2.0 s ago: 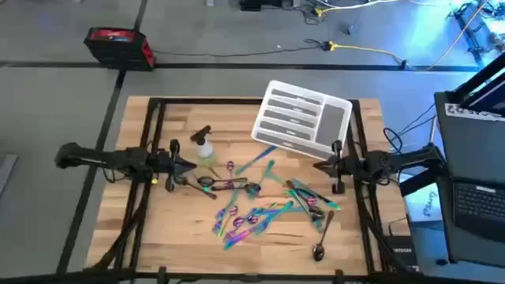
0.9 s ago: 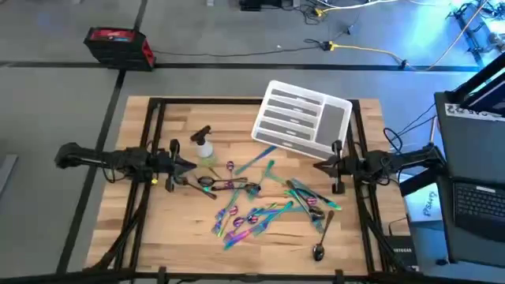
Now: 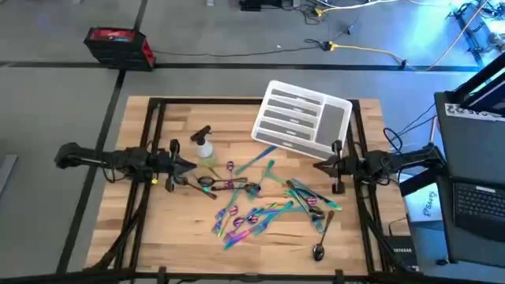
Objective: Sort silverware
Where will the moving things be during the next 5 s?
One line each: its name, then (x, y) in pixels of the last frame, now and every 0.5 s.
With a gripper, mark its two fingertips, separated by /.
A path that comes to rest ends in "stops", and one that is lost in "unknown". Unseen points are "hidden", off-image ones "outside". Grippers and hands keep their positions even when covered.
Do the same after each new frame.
right gripper: (313, 166)/(313, 165) (313, 166)/(313, 165) (313, 166)/(313, 165) (313, 166)/(313, 165) (313, 166)/(313, 165) (313, 166)/(313, 165) (313, 166)/(313, 164) (315, 153)/(315, 151) (292, 134)/(292, 132) (255, 129)/(254, 126) (218, 133)/(216, 128)

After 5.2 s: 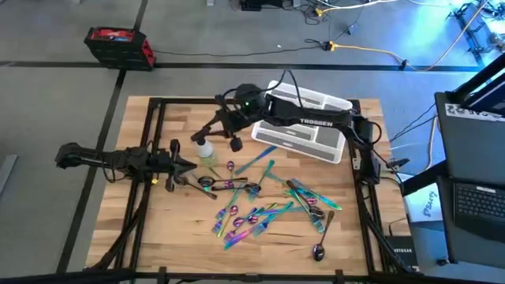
spray bottle: (204, 147) (204, 147) (204, 147) (204, 147) (205, 147) (205, 147) (205, 138) (207, 130) (211, 123) (216, 113) (223, 101)
right gripper: (203, 135)/(201, 129) (204, 138)/(199, 125) (204, 136)/(198, 124) (204, 138)/(200, 128) (203, 139)/(200, 131) (202, 140)/(200, 134) (200, 132)/(198, 128) (201, 121)/(200, 117) (206, 110)/(205, 105) (210, 99)/(211, 94) (217, 86)/(220, 82)

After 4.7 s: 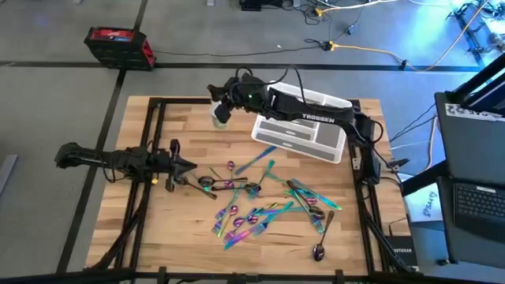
spray bottle: (219, 108) (226, 95) (231, 93) stops
right gripper: (212, 94)/(214, 89) (221, 80)/(224, 77) (225, 77)/(229, 74) (225, 80)/(230, 76) (226, 83)/(234, 74) (226, 80)/(238, 71) (255, 107)/(261, 97) (275, 173)/(276, 164) (285, 204)/(282, 196) (284, 214)/(280, 206) (279, 216)/(274, 209)

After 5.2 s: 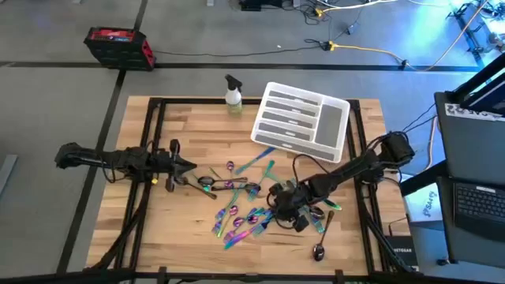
iridescent blue knife: (256, 160) (256, 160) (256, 160) (256, 160) (256, 160) (256, 160) (256, 160) (256, 160) (256, 160) (256, 163) (258, 177)
right gripper: (276, 217)/(271, 211) (276, 217)/(271, 211) (276, 217)/(271, 211) (275, 217)/(271, 212) (274, 219)/(271, 214) (271, 214)/(268, 209) (258, 190)/(256, 185) (247, 165)/(246, 160) (249, 165)/(249, 160) (252, 169)/(252, 164) (252, 184)/(252, 180)

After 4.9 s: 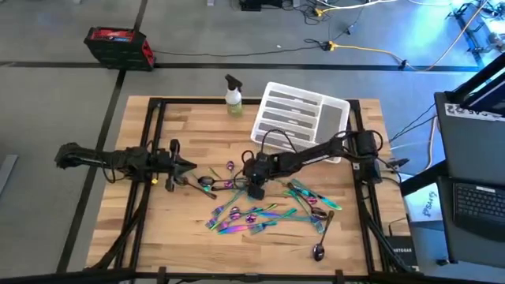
white cutlery tray: (301, 122) (301, 122) (301, 122) (301, 122) (301, 122) (300, 122) (299, 124) (295, 129) (294, 130) stops
iridescent blue knife: (256, 174) (261, 186) stops
iridescent purple fork: (230, 202) (234, 210) stops
iridescent purple fork: (223, 211) (219, 219) stops
right gripper: (252, 180)/(252, 175) (254, 190)/(255, 185) (257, 171)/(258, 166) (265, 147)/(266, 140) (270, 145)/(271, 136) (269, 149)/(270, 141) (268, 151)/(269, 147) (267, 160)/(268, 156) (266, 161)/(267, 157) (265, 163)/(266, 158) (263, 160)/(263, 154)

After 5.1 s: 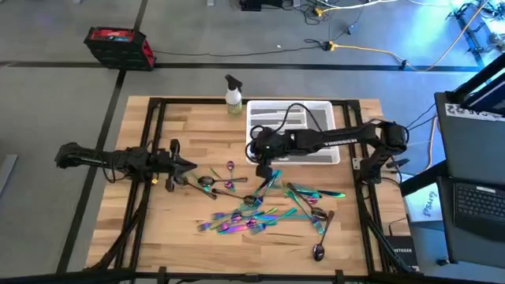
left gripper: (196, 166)/(196, 165) (196, 166)/(196, 165) (196, 166)/(196, 165) (196, 166)/(196, 164) (197, 161)/(197, 160) (202, 158)/(202, 156) (199, 167)/(201, 165) (196, 176)/(199, 174) (195, 180)/(198, 177) (193, 182)/(197, 179) (193, 184)/(197, 181)
right gripper: (262, 159)/(263, 153) (262, 159)/(263, 153) (262, 159)/(263, 153) (260, 159)/(261, 153) (251, 158)/(251, 151) (240, 156)/(240, 149) (256, 164)/(254, 158) (272, 173)/(268, 167) (276, 177)/(271, 170) (277, 178)/(271, 172) (278, 181)/(272, 174)

